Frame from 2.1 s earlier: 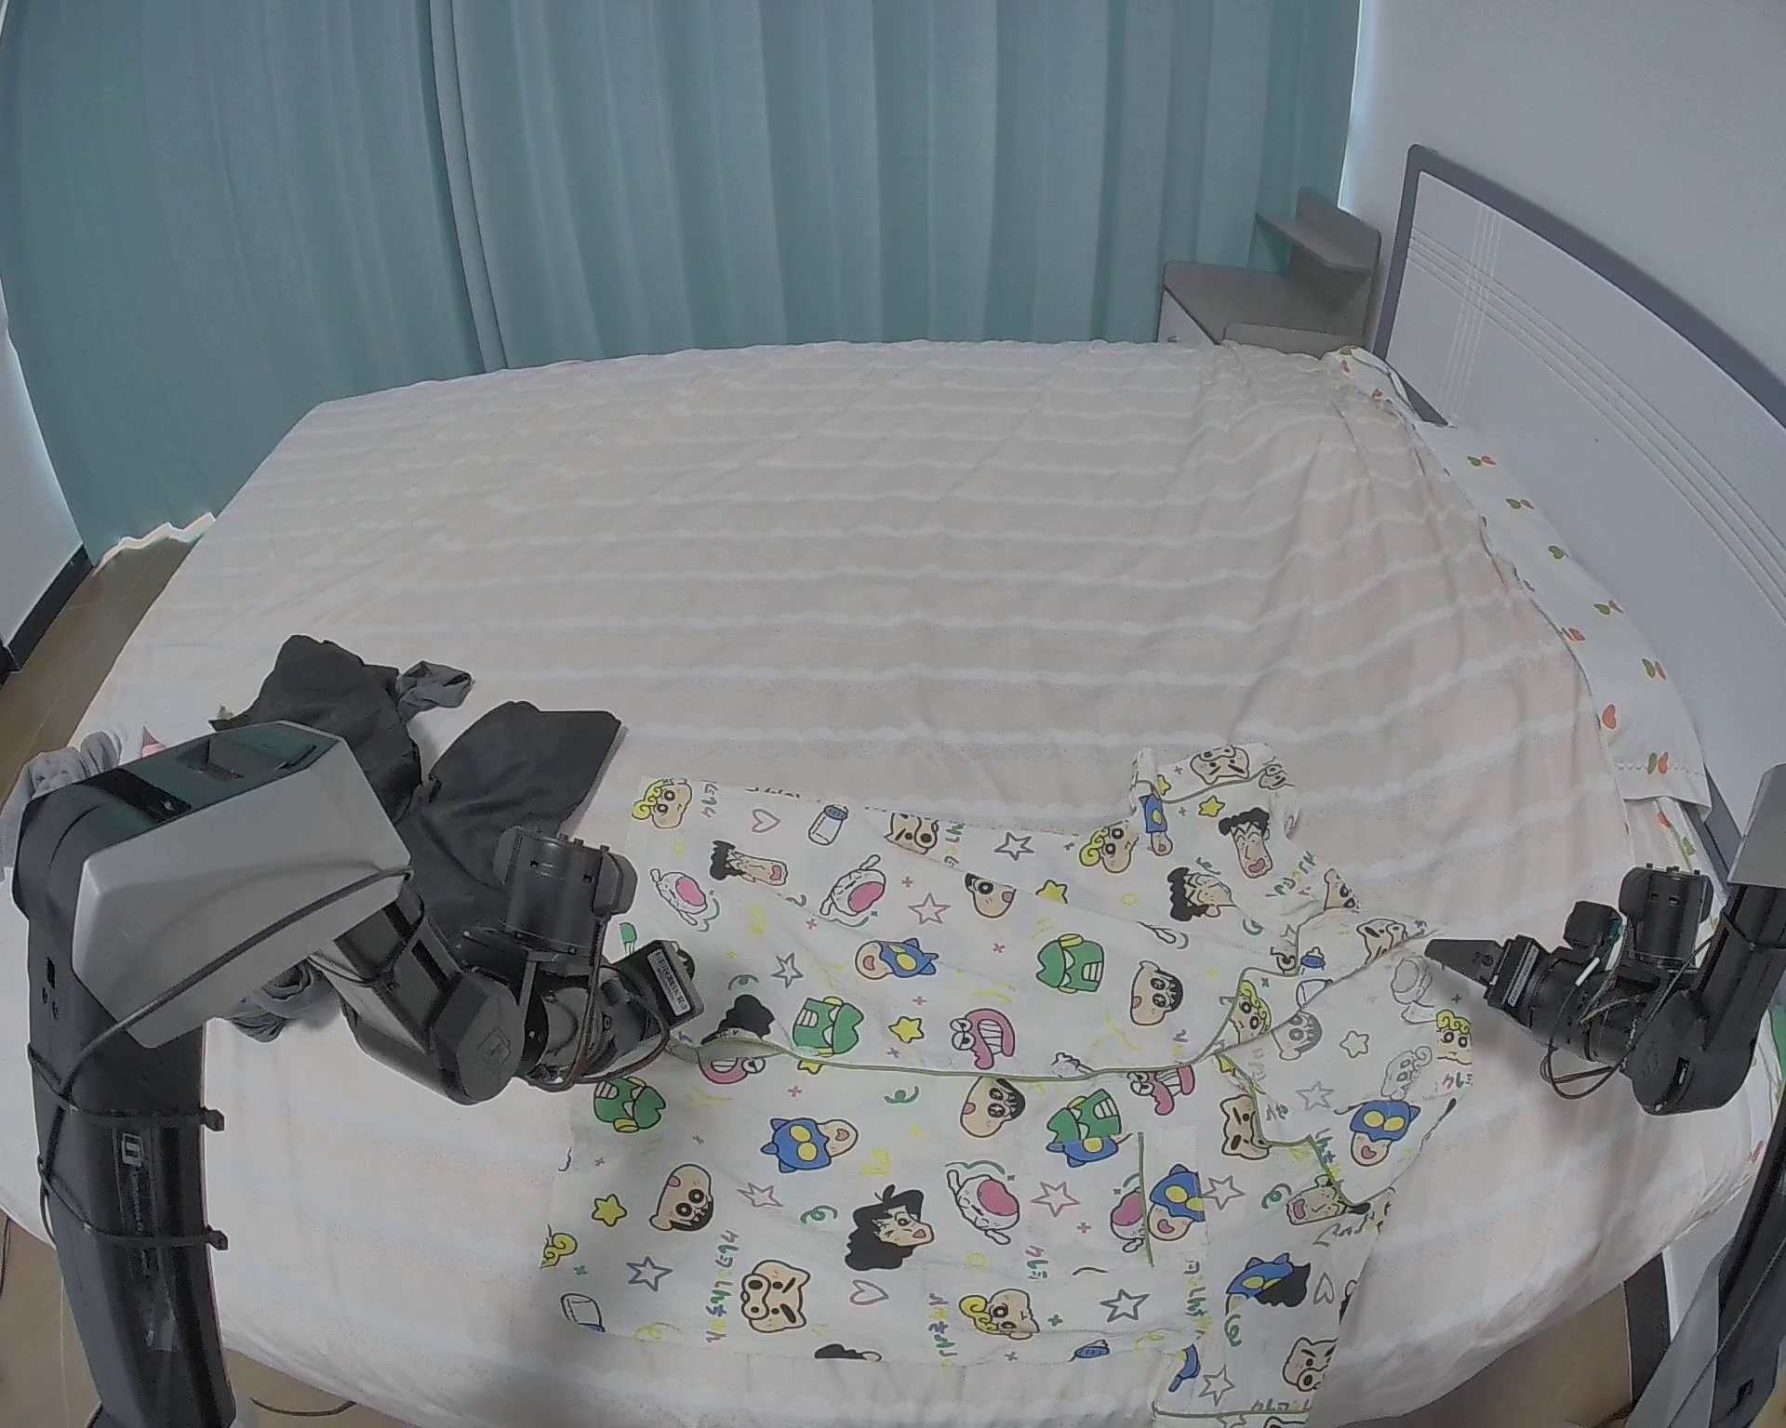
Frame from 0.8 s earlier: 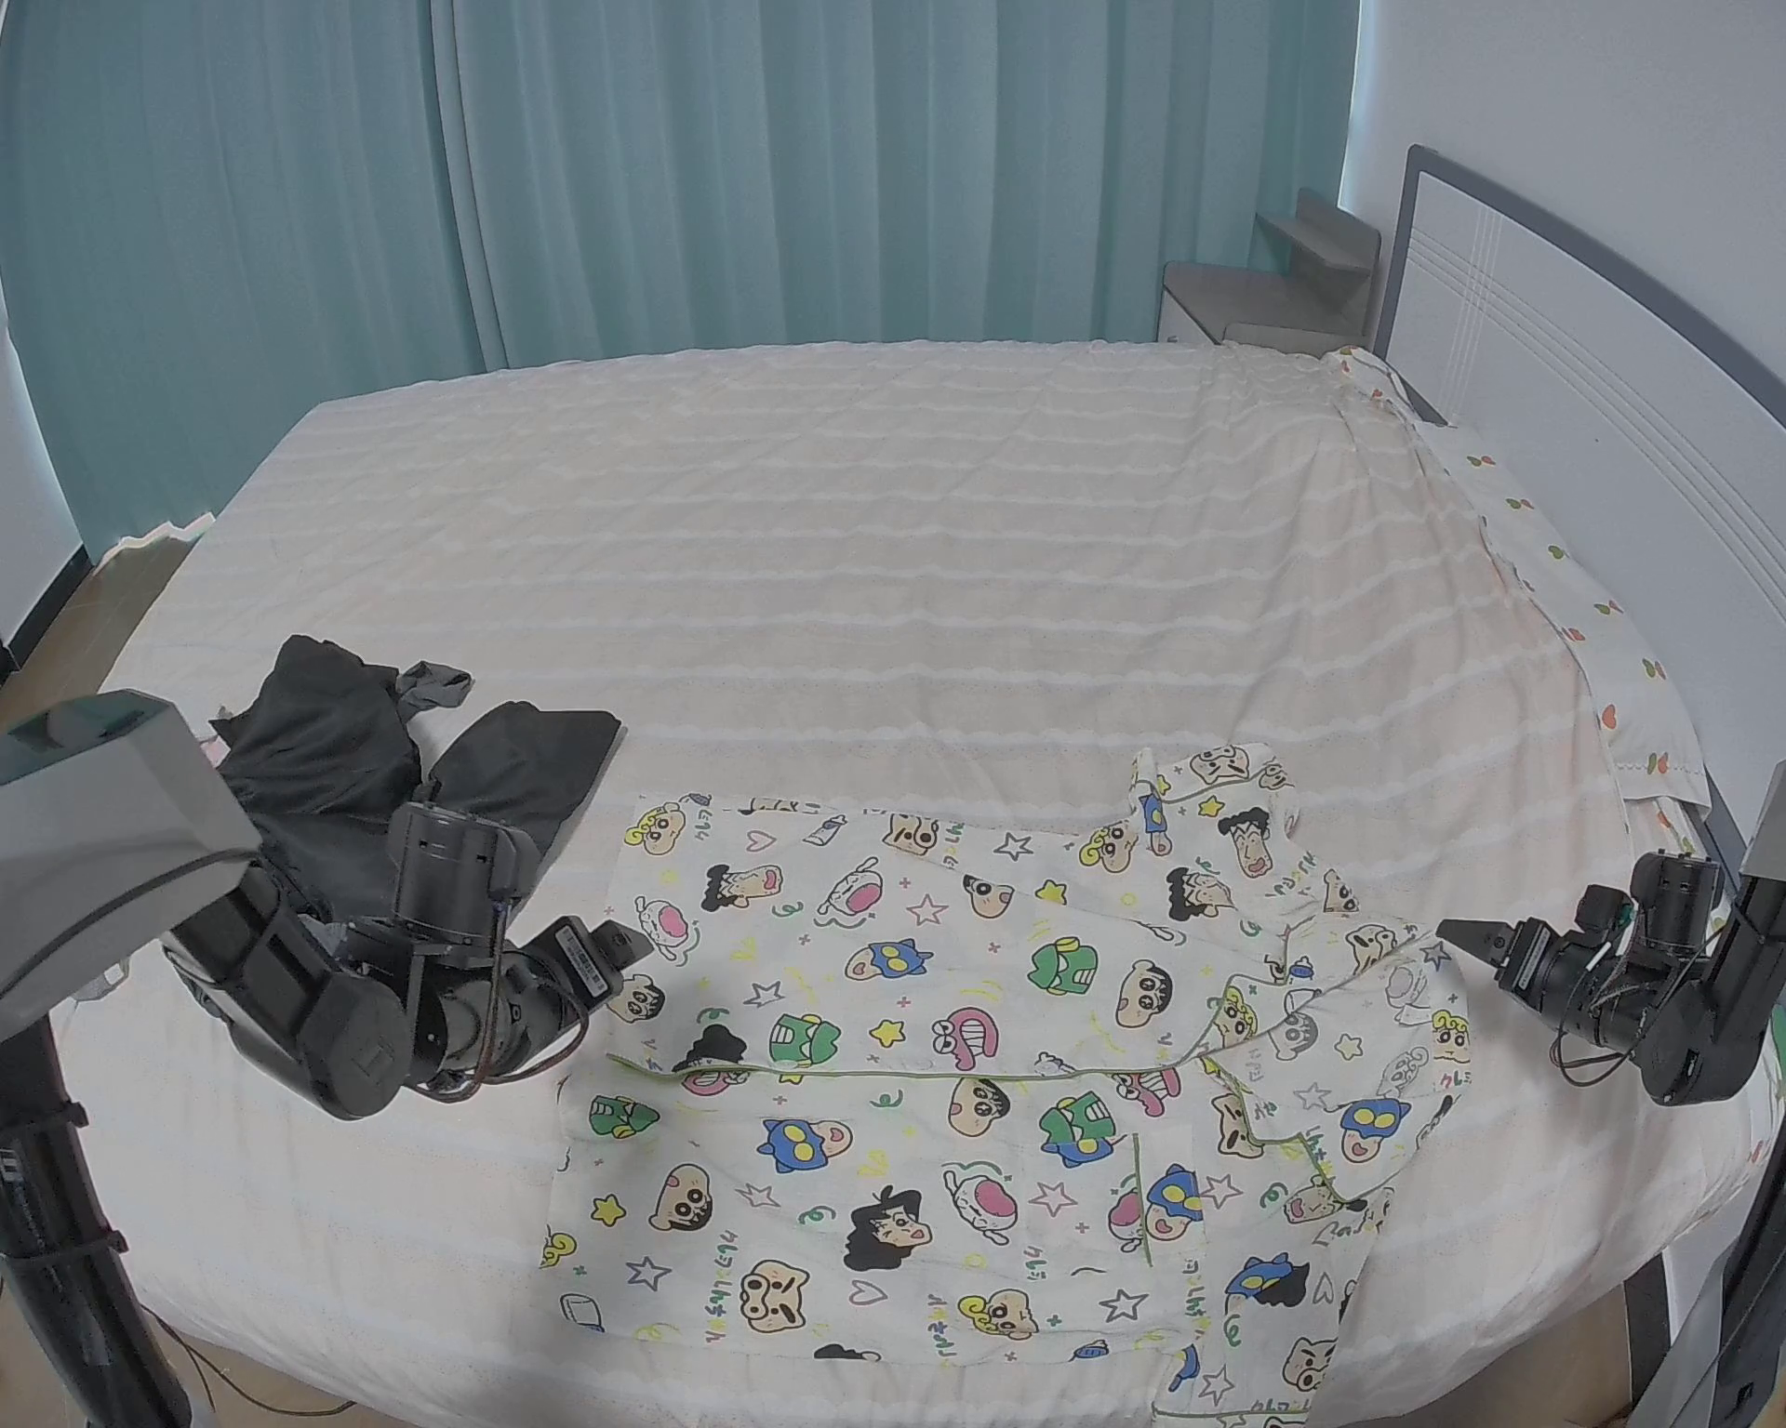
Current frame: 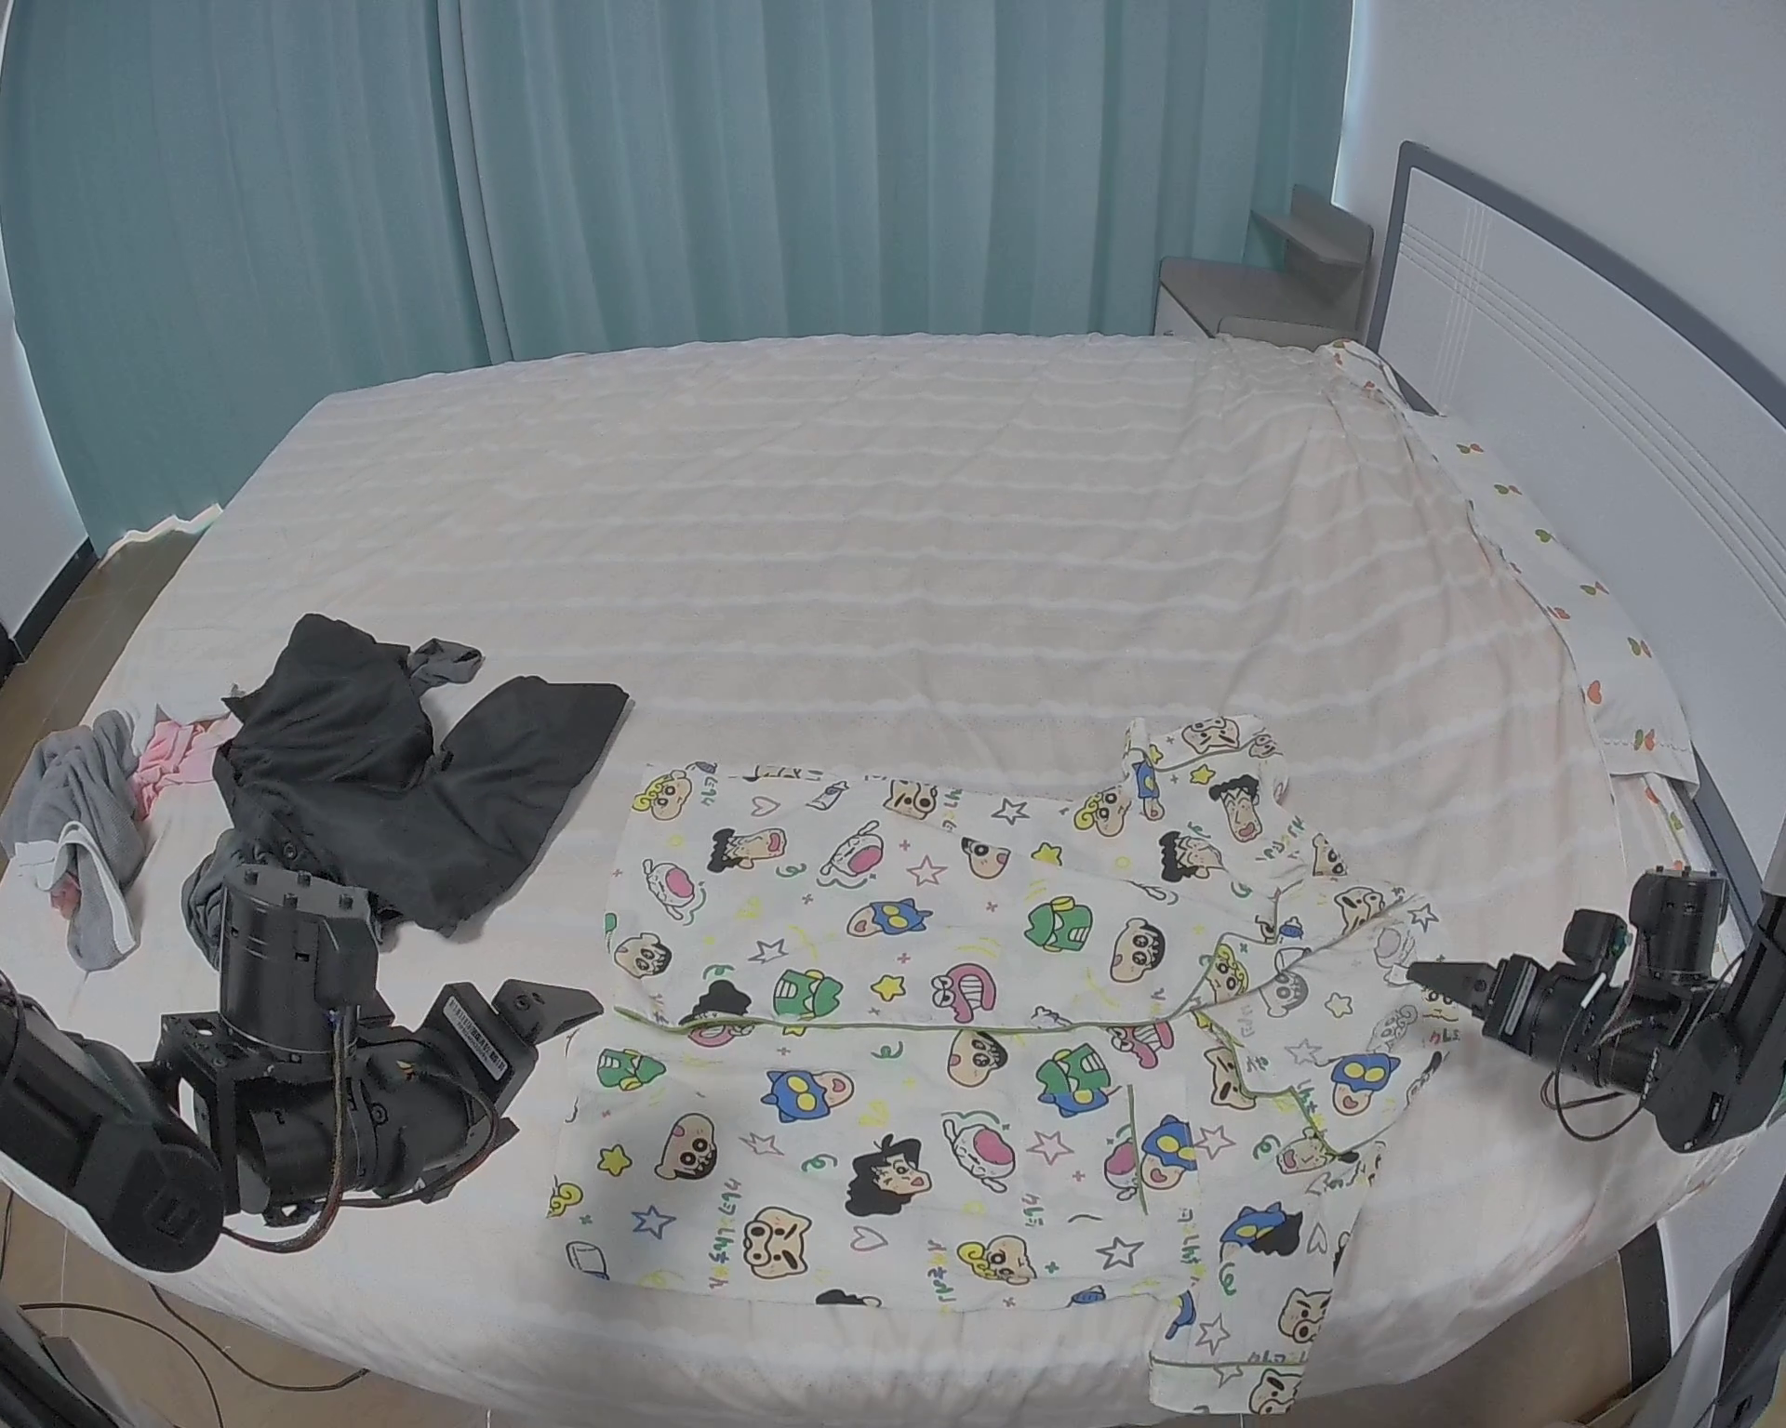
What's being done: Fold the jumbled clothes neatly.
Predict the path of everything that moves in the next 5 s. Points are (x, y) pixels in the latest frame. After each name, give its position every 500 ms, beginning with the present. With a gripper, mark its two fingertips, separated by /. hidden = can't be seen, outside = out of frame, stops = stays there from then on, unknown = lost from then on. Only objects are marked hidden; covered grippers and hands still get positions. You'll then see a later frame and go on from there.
white cartoon-print pajama shirt: (1007, 1043) (1005, 948) (1002, 937) (1000, 925) stops
robot's left gripper: (510, 1121)/(588, 1006) (536, 1189)/(618, 1080) (540, 1207)/(623, 1100) (543, 1212)/(628, 1106) (543, 1214)/(628, 1109) (543, 1213)/(628, 1108) (542, 1218)/(627, 1114) (551, 1228)/(641, 1129) (568, 1221)/(665, 1129) (548, 1141)/(642, 1054) (568, 1113)/(660, 1032)
robot's right gripper: (1414, 957)/(1479, 993) (1354, 1103)/(1431, 1105) (1250, 1168)/(1332, 1152) (1209, 1164)/(1291, 1143) (1205, 1229)/(1288, 1204) (1186, 1192)/(1265, 1176) (1231, 1182)/(1237, 1181) (1287, 1206)/(1292, 1205) (1313, 1190)/(1317, 1190) (1317, 1178)/(1321, 1178) (1319, 1171)/(1323, 1171)

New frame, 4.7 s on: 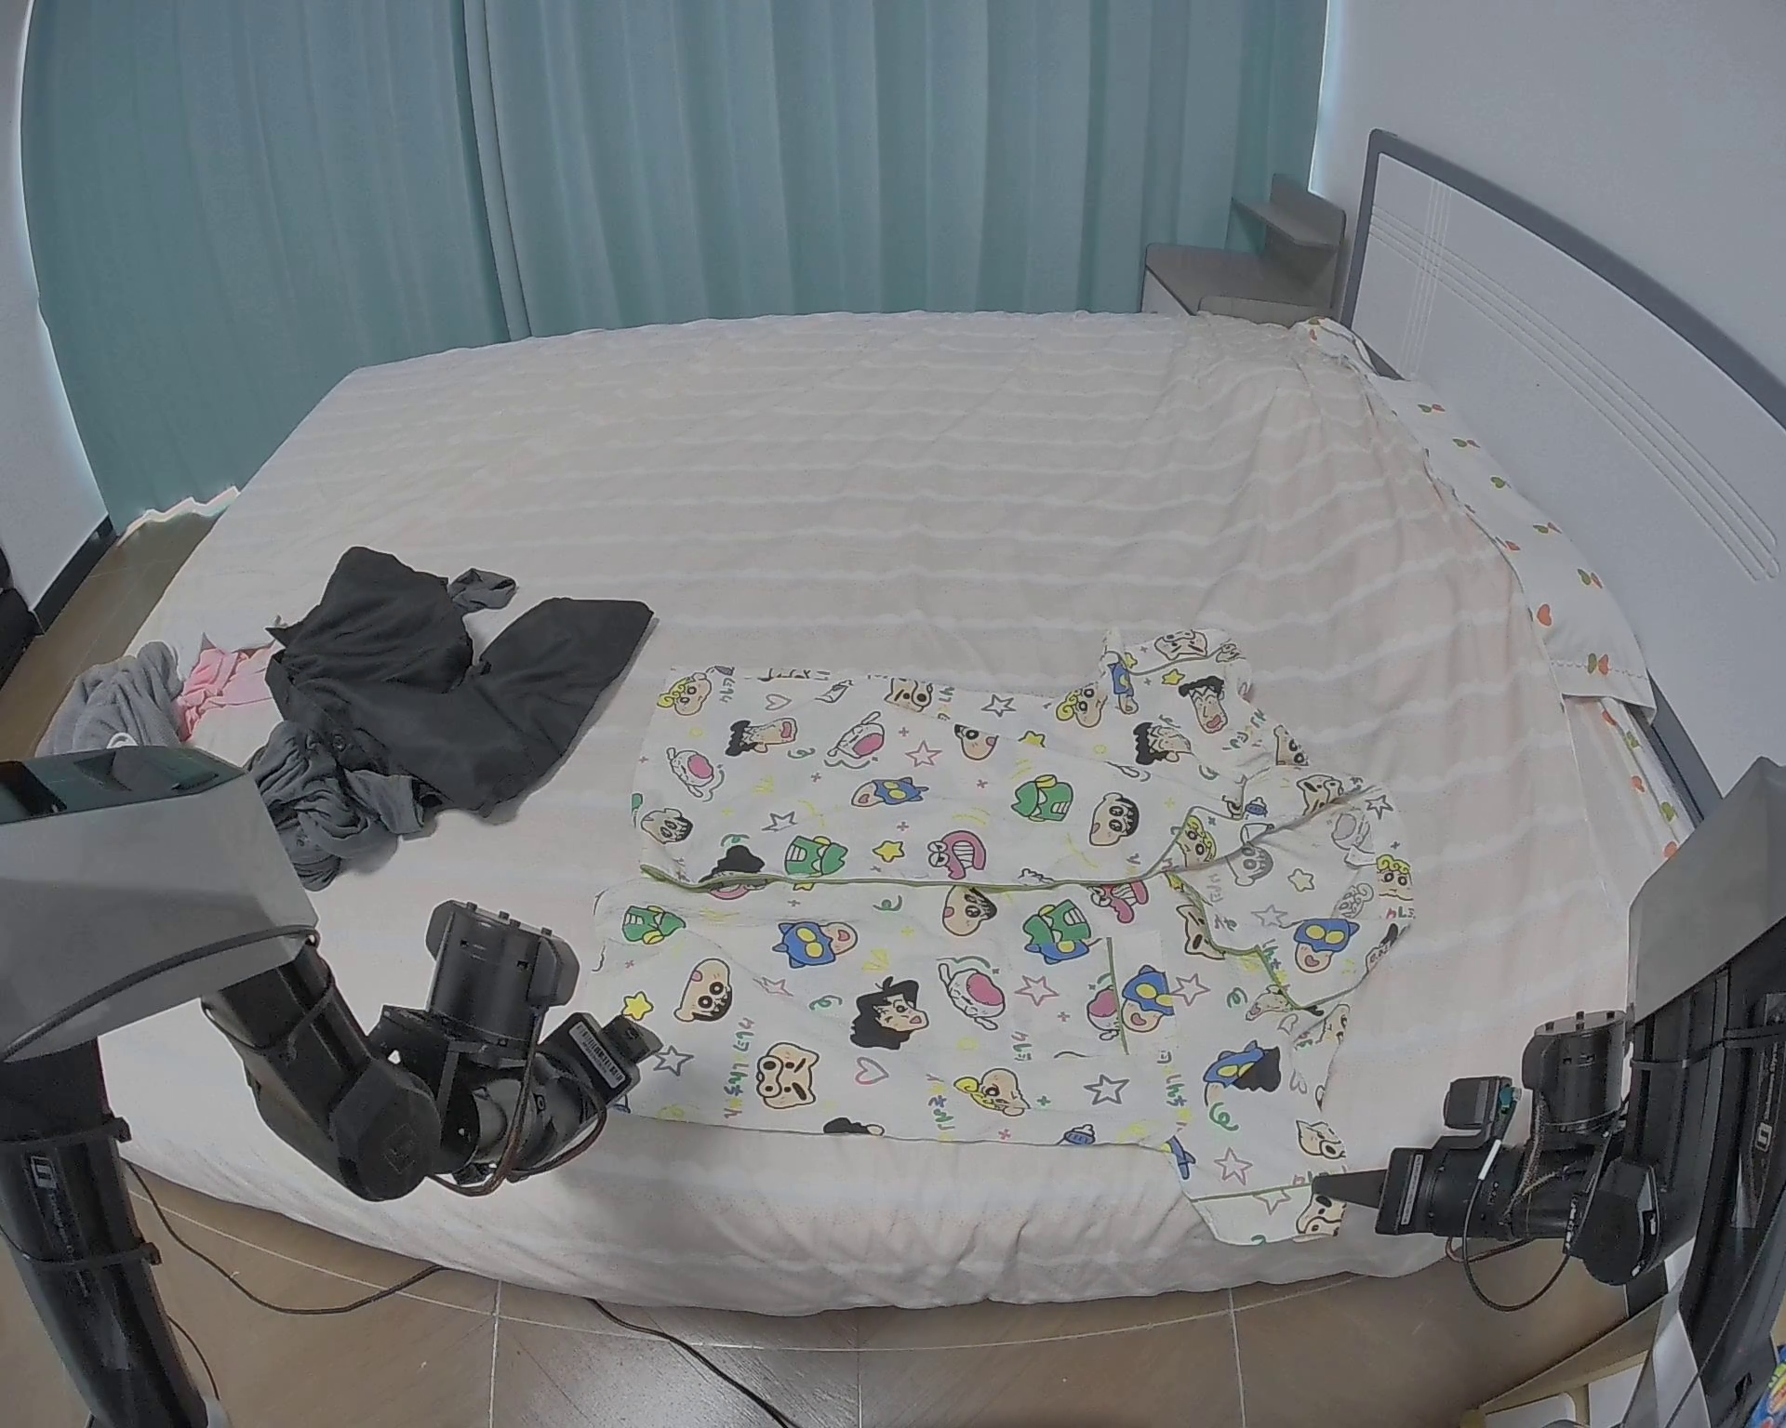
white cartoon-print pajama shirt: (1002, 920) (1002, 920) (999, 928) (997, 937) (995, 948) (993, 962) (992, 965) (997, 923) (997, 901) stops
robot's left gripper: (556, 1127)/(650, 1042) (598, 1096)/(644, 1057) (604, 1102)/(608, 1098) (573, 1122)/(577, 1119) (567, 1172)/(571, 1168) (556, 1215)/(560, 1211) (565, 1158)/(570, 1154) (575, 1005)/(579, 1000) (586, 940)/(590, 935) (620, 926)/(623, 922) (597, 963)/(669, 872)
robot's right gripper: (1318, 1174)/(1322, 1174) (1319, 1171)/(1322, 1171) (1320, 1200)/(1324, 1201) (1324, 1222)/(1328, 1222) (1340, 1253)/(1344, 1253) (1350, 1284)/(1354, 1284) (1365, 1187)/(1369, 1188) (1372, 1029)/(1375, 1030) (1345, 955)/(1349, 958) (1329, 920)/(1331, 923) (1307, 916)/(1344, 948)

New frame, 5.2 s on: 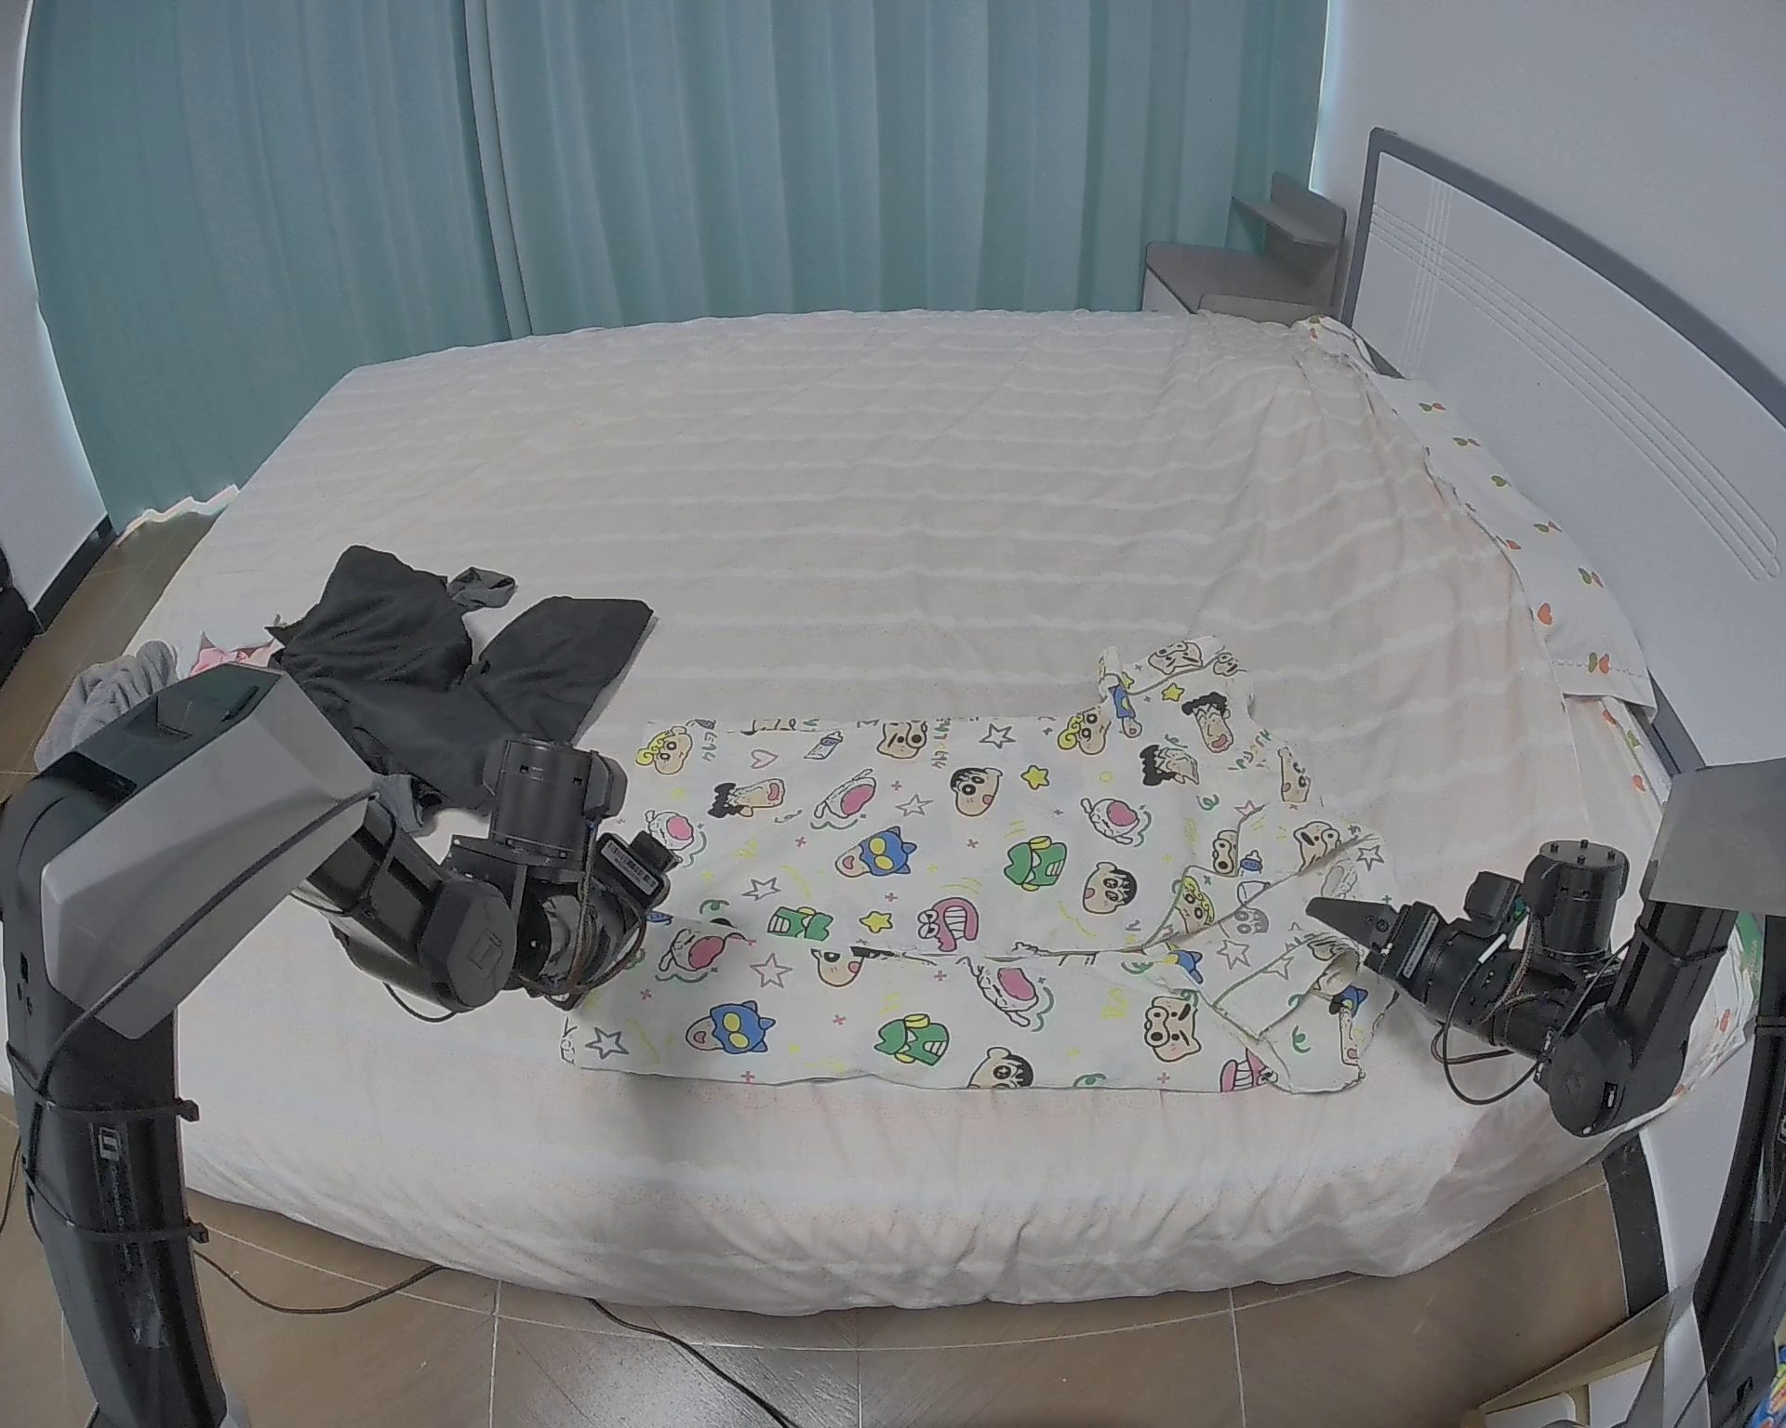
robot's left gripper: (588, 959)/(663, 858) (514, 943)/(582, 821) (521, 1114)/(546, 974) (507, 1157)/(523, 1026) stops
robot's right gripper: (1313, 895)/(1369, 945) (1363, 866)/(1411, 939) (1273, 926)/(1336, 1005) (1231, 919)/(1296, 996) (1248, 955)/(1265, 974) (1272, 947)/(1275, 950) (1276, 943)/(1280, 947) (1245, 1012)/(1250, 1015) (1209, 1062)/(1248, 1083) (1230, 971)/(1310, 1050) (1267, 997)/(1334, 1076)

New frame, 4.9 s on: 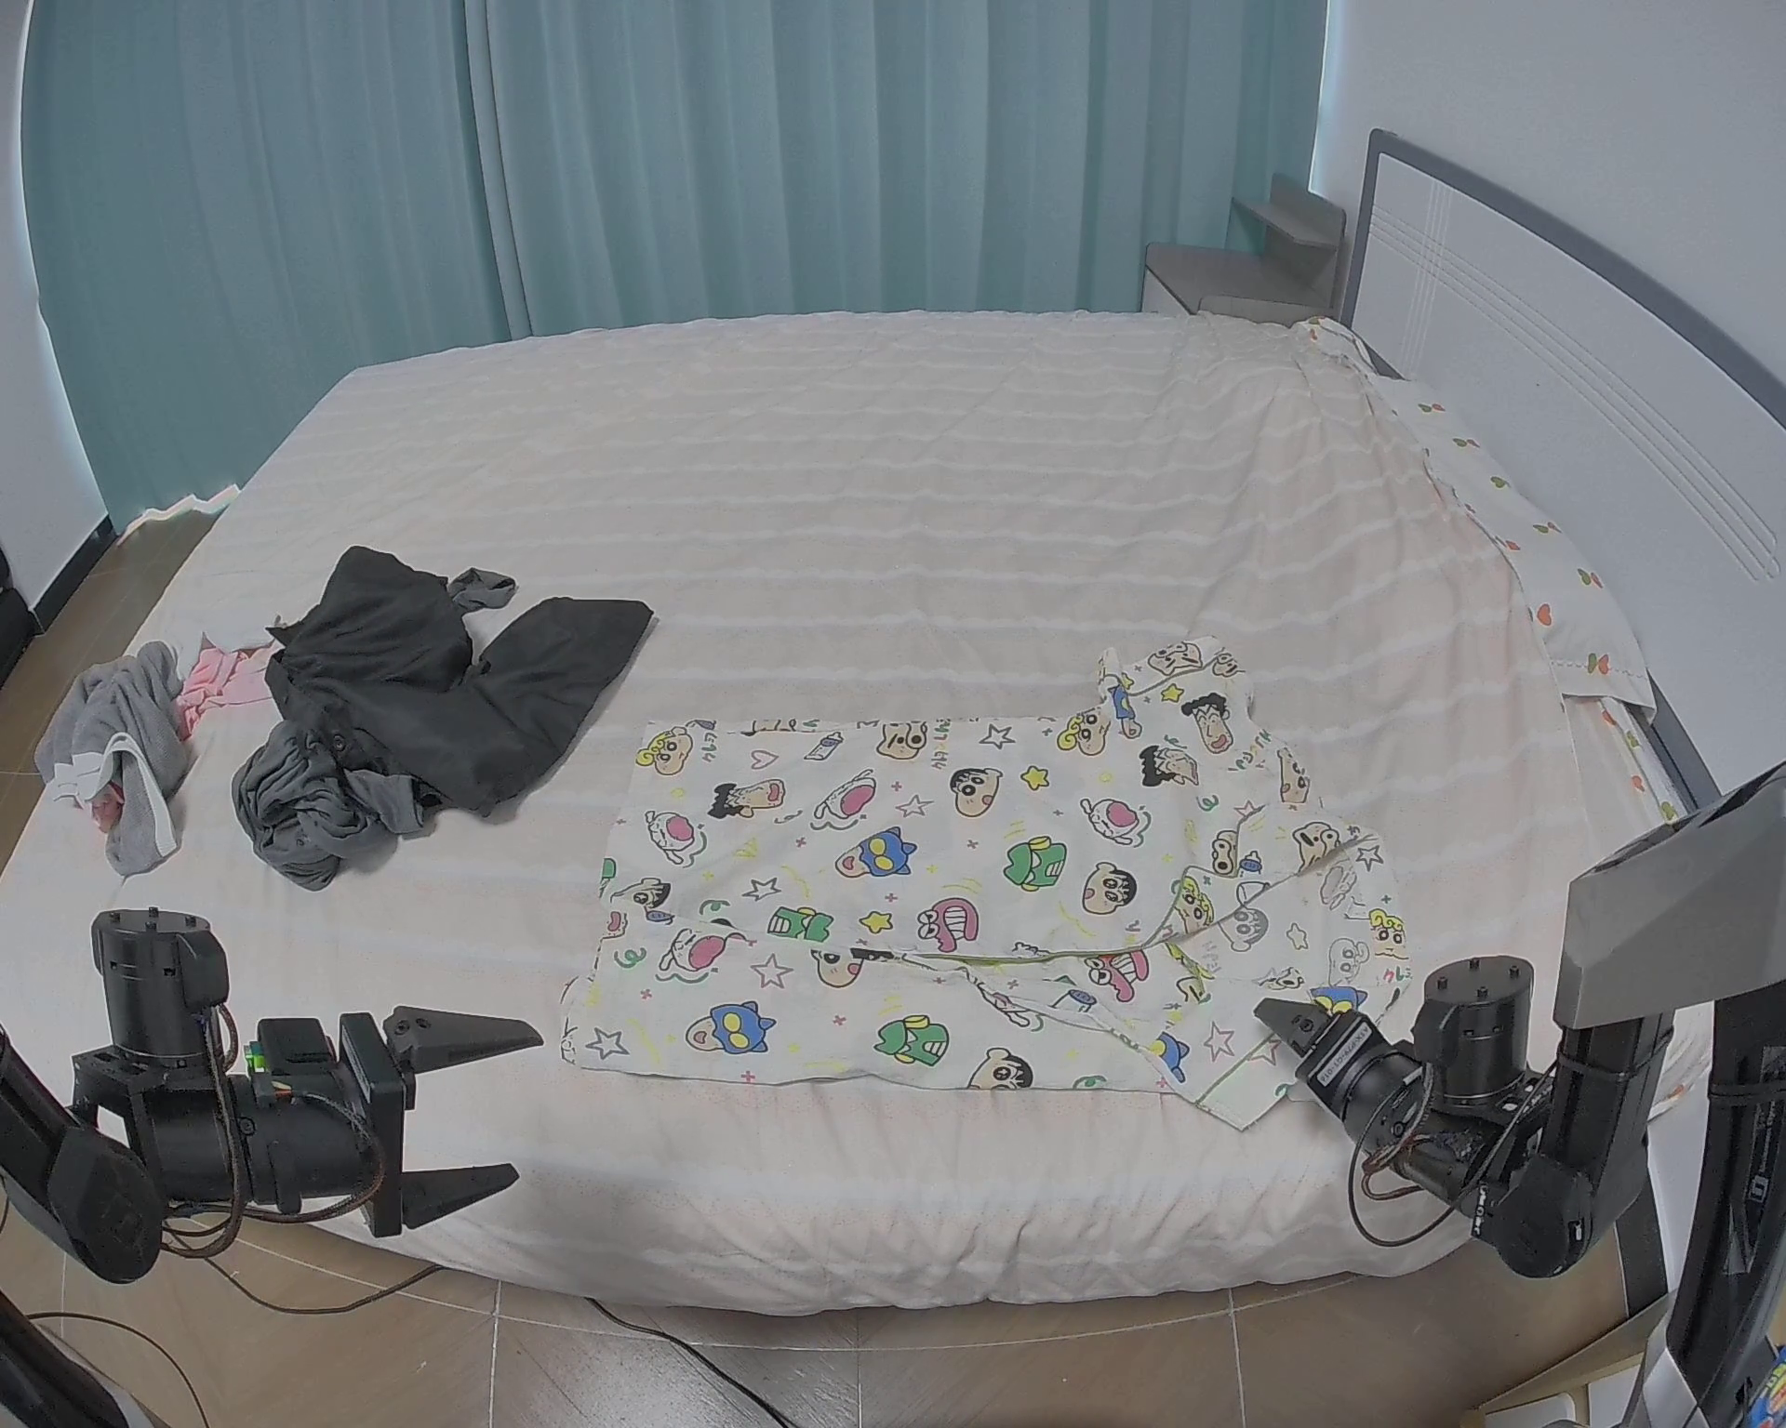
robot's right gripper: (1265, 995)/(1332, 1074) (1266, 985)/(1331, 1064) (1258, 980)/(1318, 1055) (1298, 1018)/(1301, 1021) (1318, 995)/(1323, 996) (1326, 1018)/(1331, 1018) (1331, 1008)/(1337, 1007) (1330, 1062)/(1336, 1060) (1270, 1084)/(1352, 1059) (1261, 1001)/(1384, 978) (1127, 990)/(1224, 1063)

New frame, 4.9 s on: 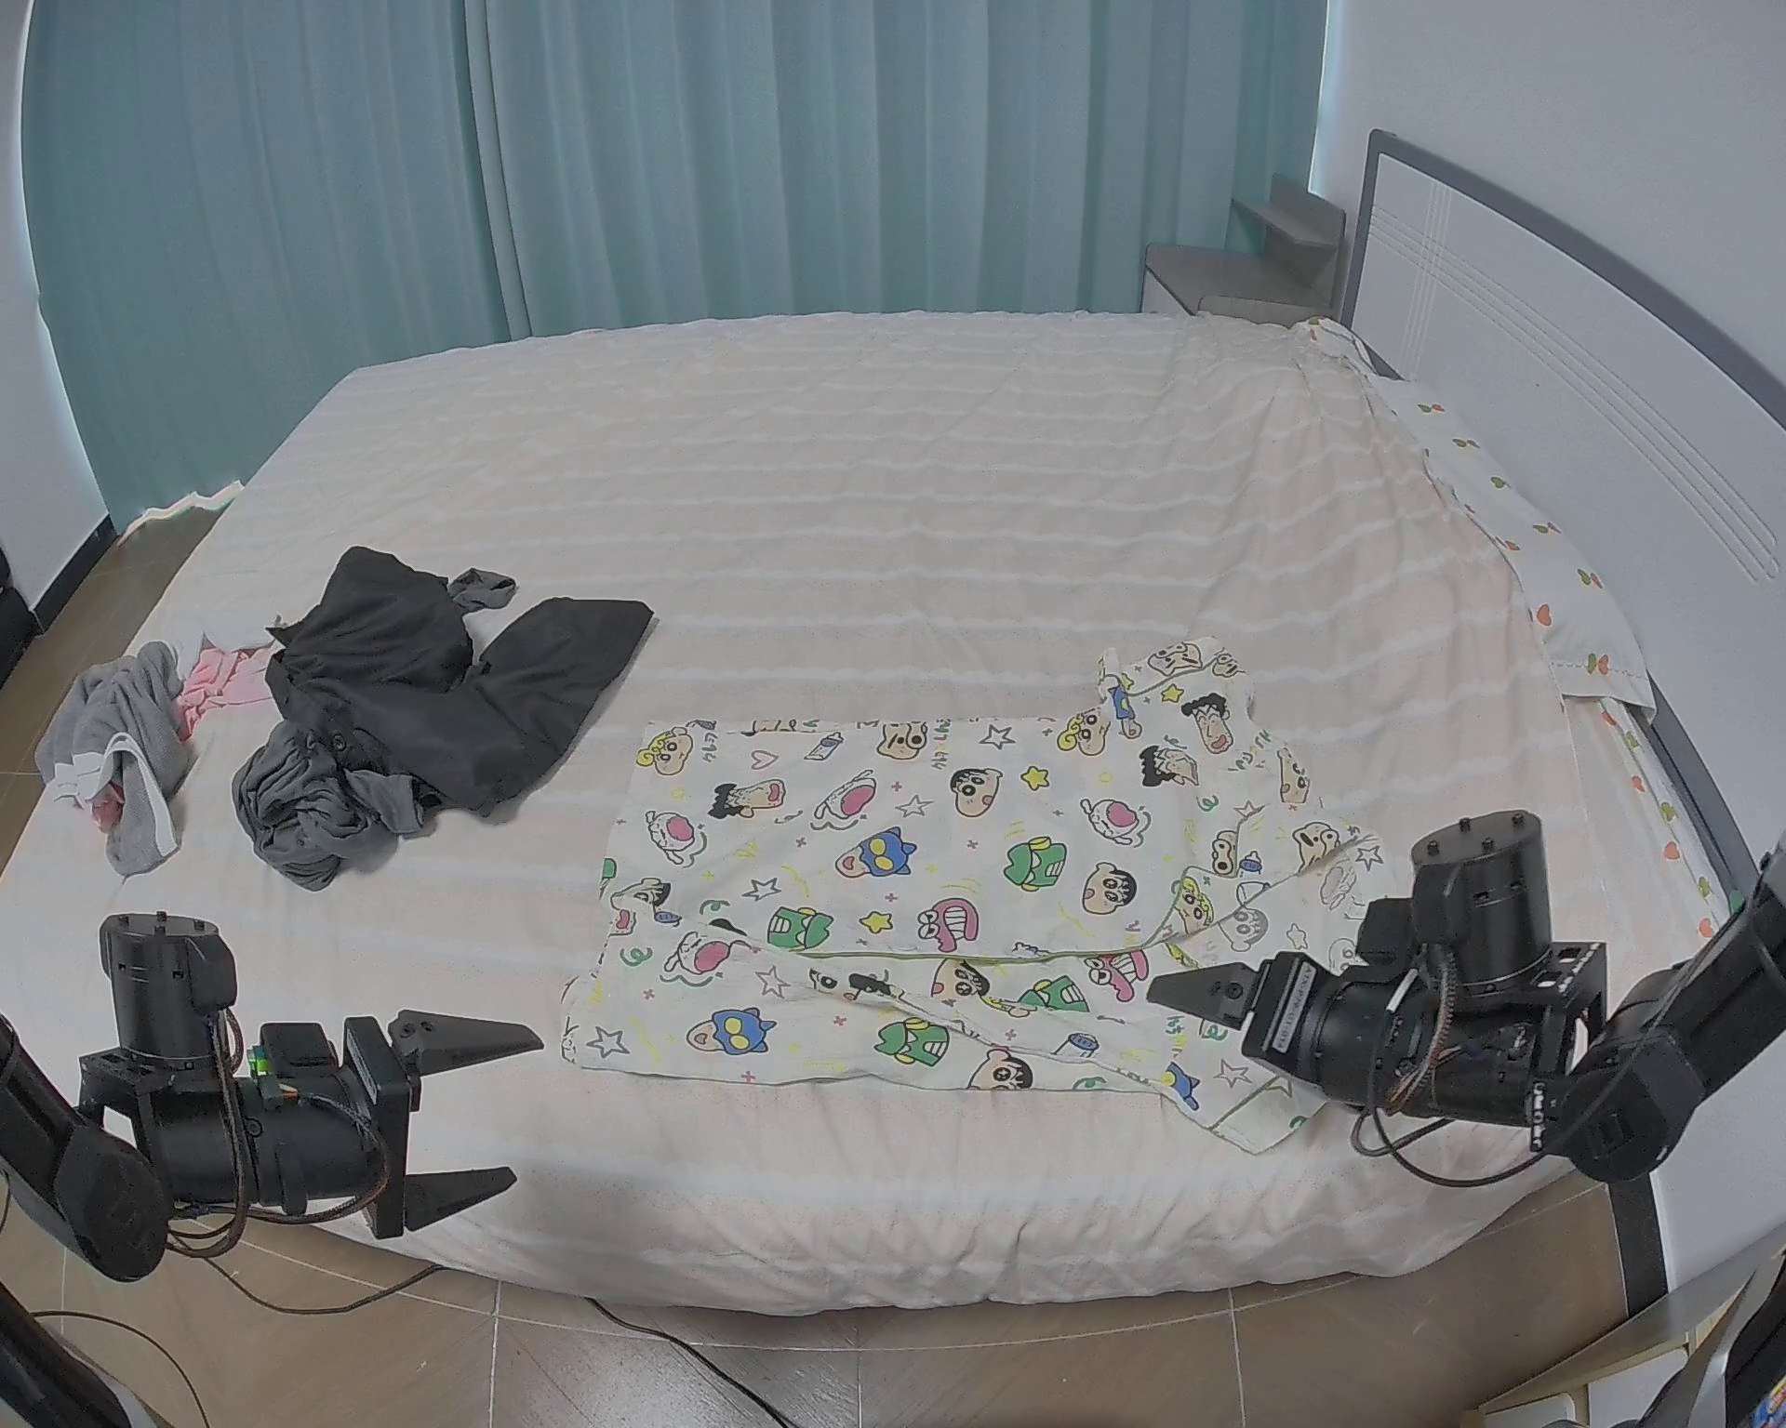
white cartoon-print pajama shirt: (999, 901) (999, 901) (999, 900) (999, 898) (998, 897) (997, 896) (996, 895) (996, 895) (996, 895) (1002, 957) (1008, 1019)
robot's right gripper: (1156, 974)/(1259, 1034) (1060, 1019)/(1156, 1093) (1031, 1007)/(1124, 1083) (1050, 973)/(1141, 1050) (1060, 893)/(1146, 976) (1062, 849)/(1145, 933) (1127, 852)/(1210, 939) (1238, 899)/(1307, 987) (1287, 844)/(1347, 942) (1332, 822)/(1381, 926) (1335, 820)/(1384, 924)

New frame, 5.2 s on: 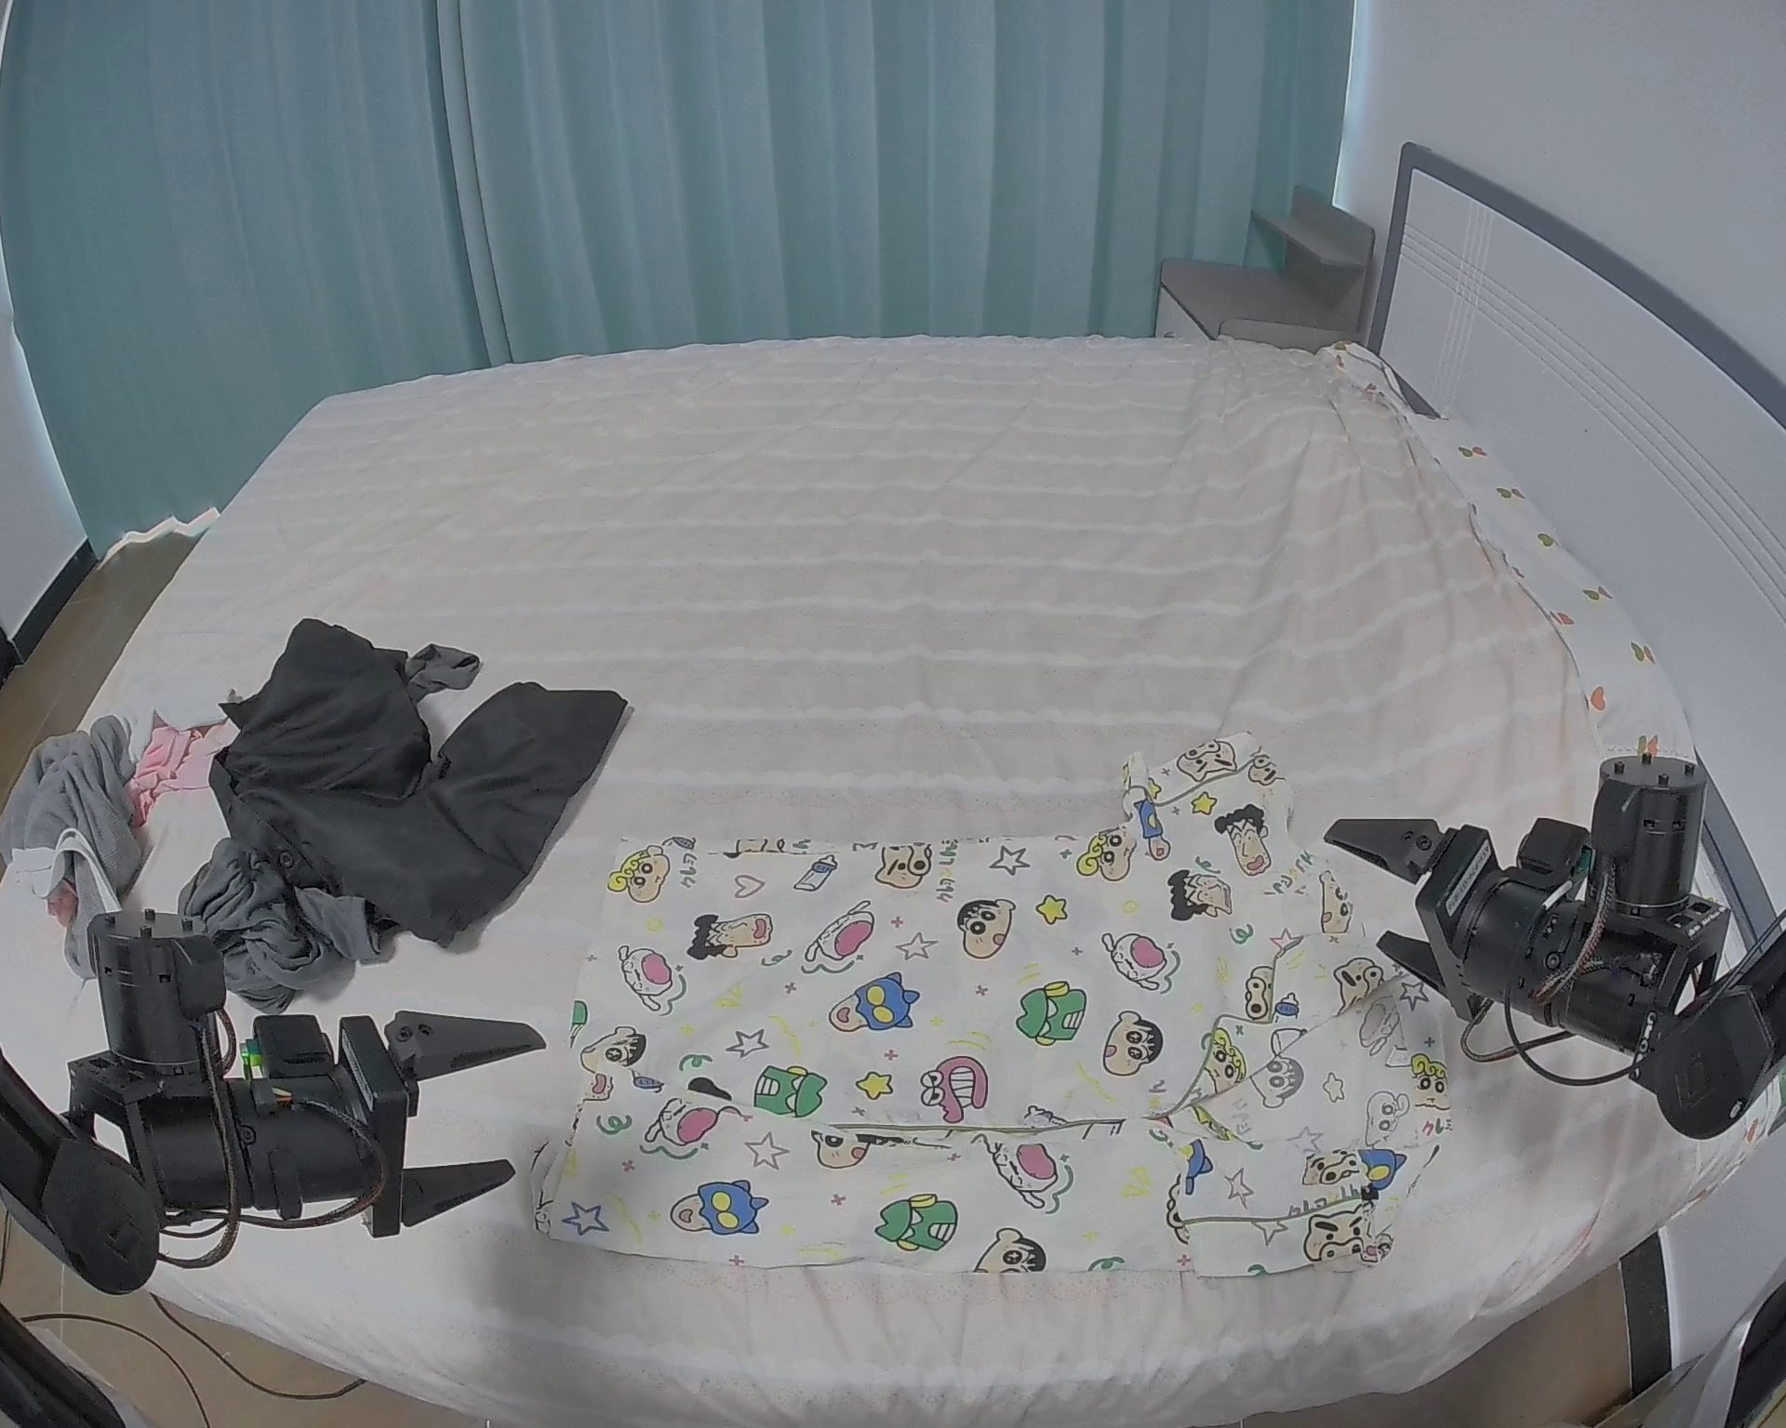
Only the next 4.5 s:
white cartoon-print pajama shirt: (1010, 1043) (1016, 1104) stops
robot's left gripper: (504, 1163)/(527, 1040) (503, 1158)/(527, 1036) (458, 918)/(527, 826) (547, 915)/(643, 860) (576, 948)/(671, 897) (623, 956)/(703, 911) (633, 914)/(638, 911) (616, 892)/(620, 889) stops
robot's right gripper: (1335, 820)/(1384, 925) (1335, 824)/(1384, 928) (1337, 822)/(1386, 925) (1338, 833)/(1390, 932) (1333, 843)/(1385, 941) (1326, 857)/(1380, 953) (1343, 849)/(1408, 929) (1278, 778)/(1362, 828) (1231, 832)/(1317, 864) (1252, 856)/(1259, 859)

